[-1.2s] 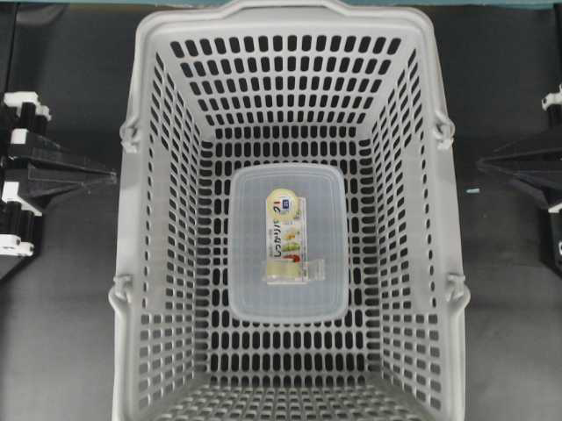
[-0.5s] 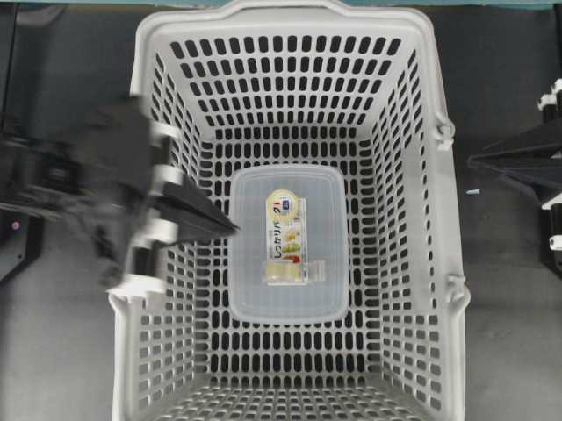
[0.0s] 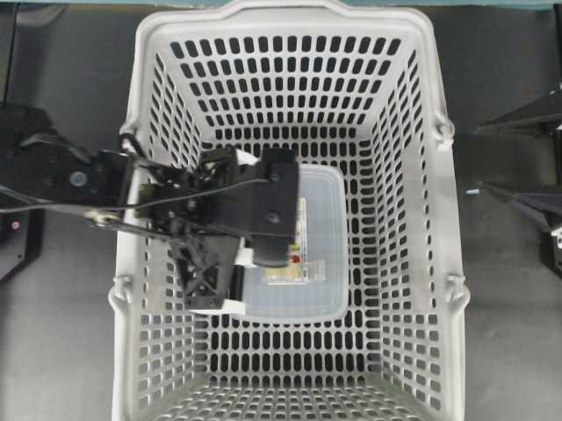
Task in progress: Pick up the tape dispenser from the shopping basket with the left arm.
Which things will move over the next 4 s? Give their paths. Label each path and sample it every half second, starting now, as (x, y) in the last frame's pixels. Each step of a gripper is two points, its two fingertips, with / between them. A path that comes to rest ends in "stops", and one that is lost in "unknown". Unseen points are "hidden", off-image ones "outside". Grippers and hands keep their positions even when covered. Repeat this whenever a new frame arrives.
clear tape dispenser with yellowish tape: (294, 271) (294, 271) (299, 267) (304, 256) (304, 252) (301, 254) stops
left gripper: (274, 279)/(278, 198) (284, 289)/(288, 223) (290, 279)/(292, 249) (293, 266)/(294, 243) (292, 262)/(294, 240) (289, 263)/(291, 242) stops
right gripper: (477, 127)/(479, 185) (479, 129)/(482, 185) (479, 132)/(481, 187) (487, 133)/(491, 188) (494, 133)/(498, 188) (500, 132)/(504, 187) (503, 133)/(508, 186) (504, 136)/(509, 188) (512, 136)/(516, 189)

